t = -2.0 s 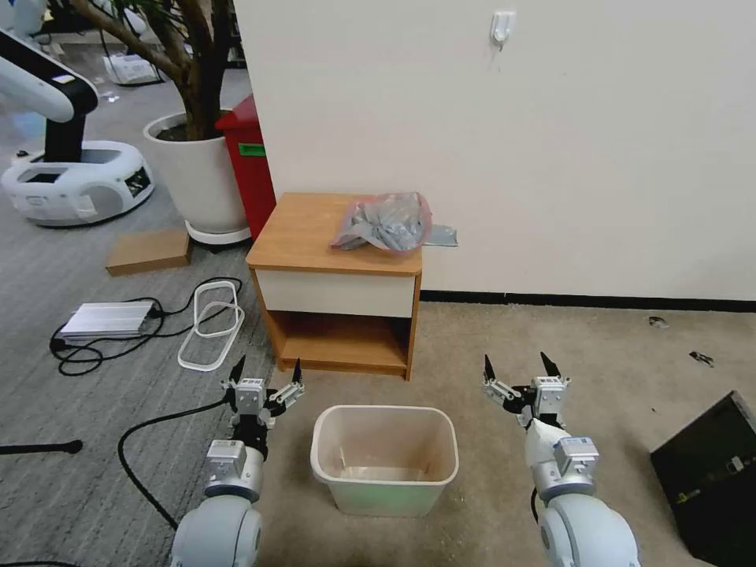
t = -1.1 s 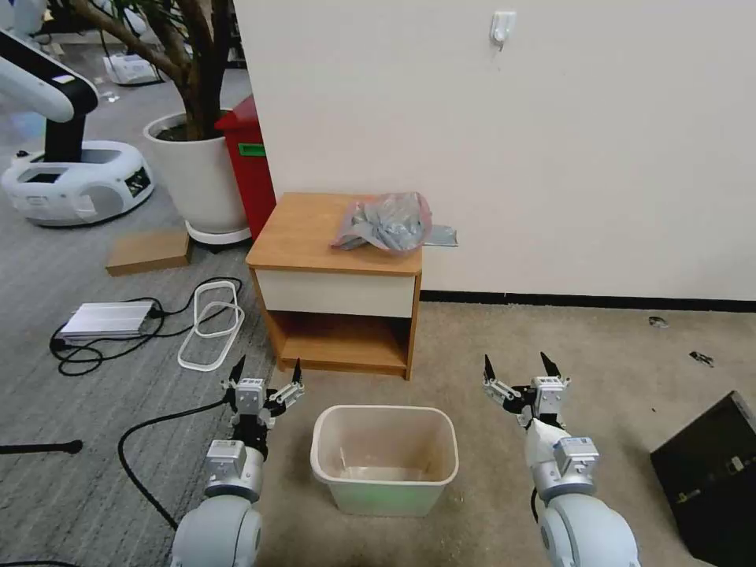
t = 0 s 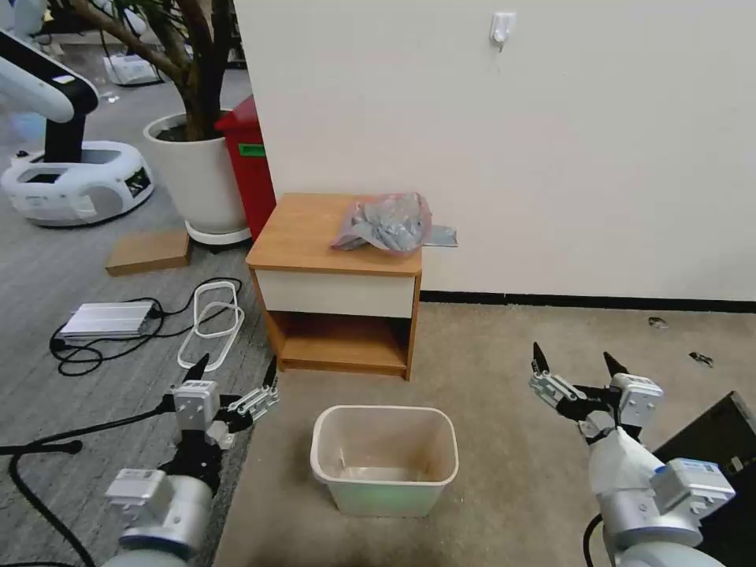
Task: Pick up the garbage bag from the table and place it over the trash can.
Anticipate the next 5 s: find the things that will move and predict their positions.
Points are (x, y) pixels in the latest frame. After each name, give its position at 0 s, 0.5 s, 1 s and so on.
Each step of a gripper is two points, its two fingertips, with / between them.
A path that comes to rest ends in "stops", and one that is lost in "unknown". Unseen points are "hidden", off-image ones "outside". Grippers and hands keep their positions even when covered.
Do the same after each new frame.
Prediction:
gray garbage bag with pink rim: (390, 224) (390, 224) (390, 224) (390, 224) (390, 224) (391, 226) (375, 266) (350, 348) (354, 428) (353, 443) (374, 443)
robot's left gripper: (210, 358)/(275, 359) (195, 375)/(262, 375) (173, 380)/(241, 378) (162, 383)/(229, 378) (167, 387)/(234, 382) (169, 387)/(236, 383) (166, 384)/(233, 380) (166, 373)/(235, 371) (178, 365)/(245, 364) (183, 357)/(250, 358) (213, 369)/(276, 375)
robot's right gripper: (609, 356)/(540, 345) (589, 345)/(533, 331) (491, 268)/(476, 237) (455, 257)/(450, 224) (446, 243)/(442, 221) (446, 232)/(446, 228) (437, 255)/(437, 255) (407, 359)/(406, 359) (428, 410)/(428, 410) (441, 451)/(426, 435) (492, 424)/(453, 392)

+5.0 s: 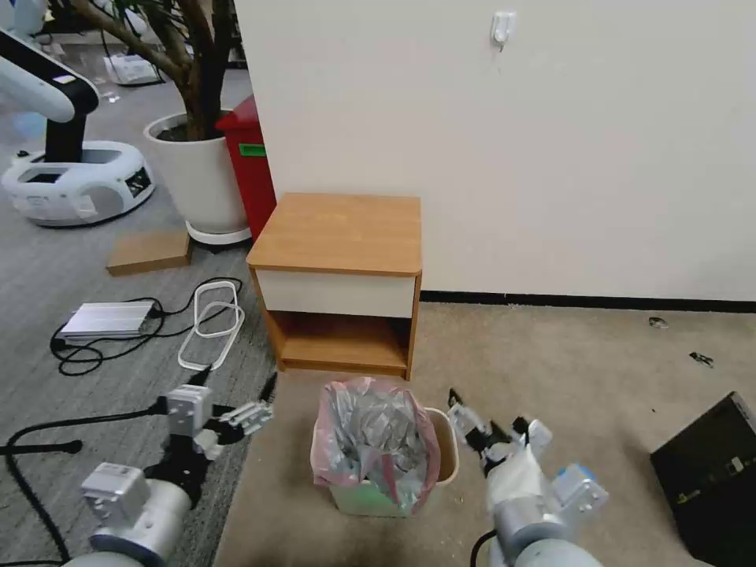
gray garbage bag with pink rim: (374, 443) (374, 443) (374, 443) (376, 439) (369, 437) (367, 435) (368, 435) (369, 410) (369, 378) stops
light green trash can: (384, 459) (384, 459) (384, 459) (384, 459) (383, 459) (383, 459) (385, 462) (387, 433) (390, 396) stops
robot's left gripper: (213, 369)/(276, 375) (320, 383)/(375, 404) (345, 409)/(392, 425) (330, 422)/(356, 427) (302, 424)/(321, 427) (311, 433)/(324, 435) (318, 439)/(324, 440) (323, 418)/(328, 418) (317, 373)/(322, 373) stops
robot's right gripper: (492, 424)/(453, 392) (525, 411)/(481, 382) (507, 424)/(462, 396) (516, 423)/(471, 394) (515, 423)/(470, 395) (517, 423)/(471, 395) (519, 424)/(472, 396) (489, 405)/(441, 384) (433, 388)/(383, 378) (424, 374)/(393, 367) (414, 365)/(408, 363)

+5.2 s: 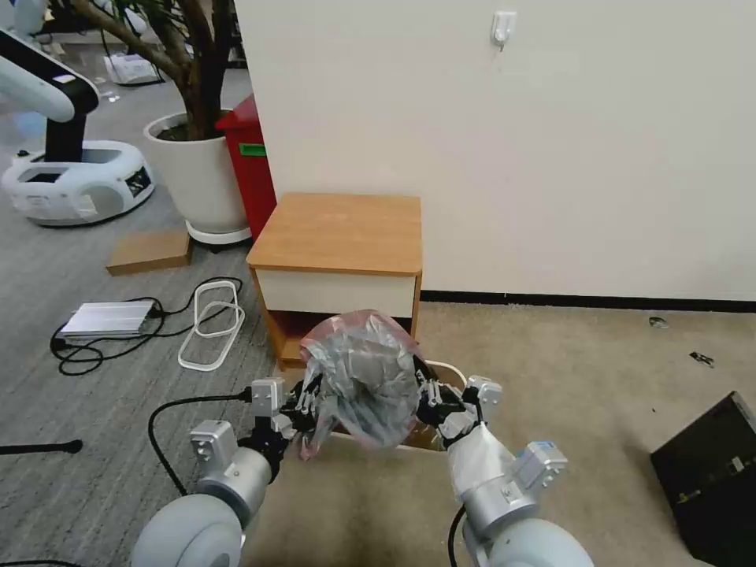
gray garbage bag with pink rim: (364, 378) (380, 387) (390, 393) (382, 383) (373, 374) (370, 369) (371, 367) (372, 367) (374, 367) (374, 356) (372, 352)
light green trash can: (387, 400) (389, 400) (389, 399) (384, 393) (379, 386) (376, 383) (375, 381) (377, 381) (379, 383) (383, 372) (381, 368)
robot's left gripper: (315, 377)/(320, 377) (319, 380)/(324, 380) (317, 377)/(321, 376) (311, 374)/(315, 372) (302, 367)/(306, 365) stops
robot's right gripper: (418, 358)/(418, 358) (469, 338)/(468, 338) (483, 358)/(483, 358) (489, 361)/(472, 352) (492, 366)/(462, 334) (473, 359)/(440, 331) (465, 345)/(449, 332) (472, 342)/(472, 342) (478, 353)/(478, 353) (476, 370)/(476, 370) (478, 355)/(469, 340)

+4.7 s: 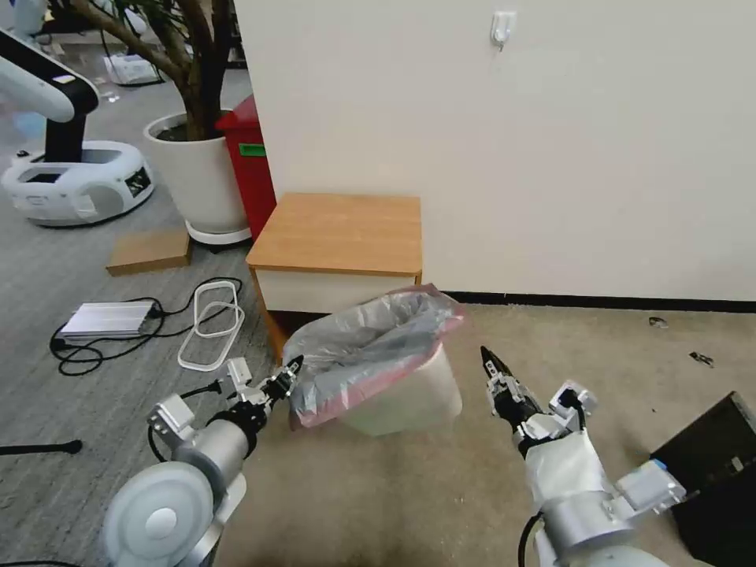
gray garbage bag with pink rim: (371, 351) (373, 354) (377, 358) (380, 361) (382, 367) (381, 370) (381, 369) (386, 365) stops
light green trash can: (379, 366) (382, 370) (385, 373) (386, 377) (388, 381) (385, 381) (384, 380) (387, 378) (388, 371) (388, 366) (384, 366)
robot's left gripper: (298, 362)/(301, 359) (300, 366)/(303, 363) (305, 366)/(308, 363) (308, 367)/(311, 365) (308, 369)/(311, 367) (312, 373)/(315, 370) (314, 372)/(316, 369) (316, 367)/(319, 364) (318, 360)/(321, 356) (317, 355)/(320, 351) (307, 351)/(310, 347)
robot's right gripper: (490, 355)/(483, 350) (469, 344)/(456, 318) (466, 345)/(444, 315) (464, 326)/(454, 312) (466, 329)/(466, 329) (452, 341)/(452, 341) (454, 341)/(454, 341) (459, 350)/(459, 350) (465, 359)/(465, 359) (475, 363)/(475, 363) (481, 365)/(463, 364)

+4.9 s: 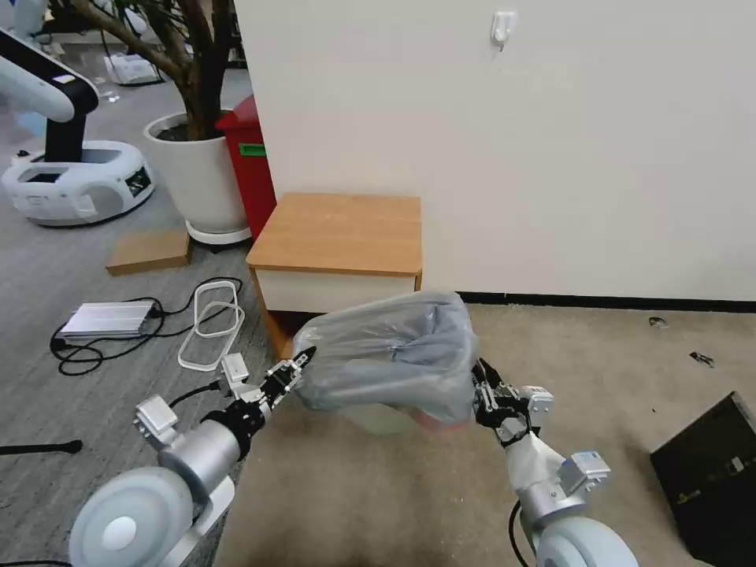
gray garbage bag with pink rim: (391, 359) (381, 366) (371, 372) (360, 379) (368, 378) (376, 380) (383, 382) (387, 380) (394, 382) (394, 387) (393, 401)
light green trash can: (386, 364) (378, 371) (371, 377) (363, 384) (369, 382) (376, 382) (382, 383) (386, 381) (393, 382) (393, 387) (390, 401)
robot's left gripper: (312, 355)/(315, 351) (301, 347)/(304, 344) (298, 359)/(302, 357) (298, 353)/(304, 352) (303, 346)/(309, 346) (310, 339)/(315, 340) (318, 336)/(324, 337) (323, 331)/(329, 332) (329, 329)/(334, 330) (327, 335)/(332, 336) (319, 341)/(324, 342)
robot's right gripper: (481, 362)/(470, 362) (499, 374)/(466, 370) (508, 306)/(451, 324) (374, 347)/(357, 369) (358, 372)/(358, 372) (350, 367)/(349, 367) (350, 360)/(349, 360) (354, 355)/(353, 356) (350, 355)/(350, 355) (340, 361)/(340, 361) (344, 364)/(344, 364)

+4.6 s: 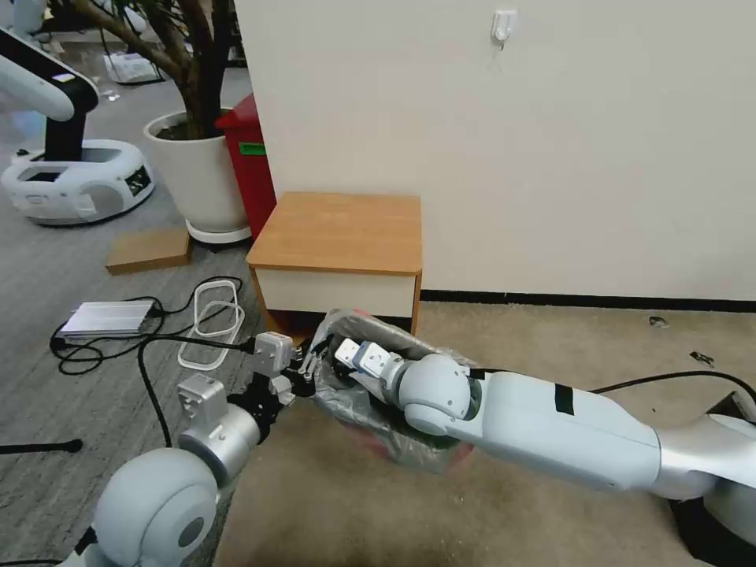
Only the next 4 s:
gray garbage bag with pink rim: (393, 389) (393, 404) (393, 419) (398, 444) (403, 472) (398, 487) (397, 497) stops
light green trash can: (392, 389) (389, 404) (387, 420) (390, 444) (396, 472) (392, 488) (391, 500) stops
robot's left gripper: (326, 335)/(332, 336) (316, 343)/(321, 343) (309, 368)/(314, 367) (323, 430)/(327, 428) (329, 450)/(333, 449) (315, 453)/(330, 449) (298, 442)/(340, 435) (221, 345)/(280, 355) (176, 377)/(237, 385)
robot's right gripper: (340, 361)/(340, 361) (346, 367)/(346, 368) (362, 363)/(361, 363) (476, 315)/(461, 320) (519, 345)/(469, 351) (517, 353)/(458, 359) (522, 358)/(463, 363) (557, 372)/(497, 367) (572, 375)/(513, 370)

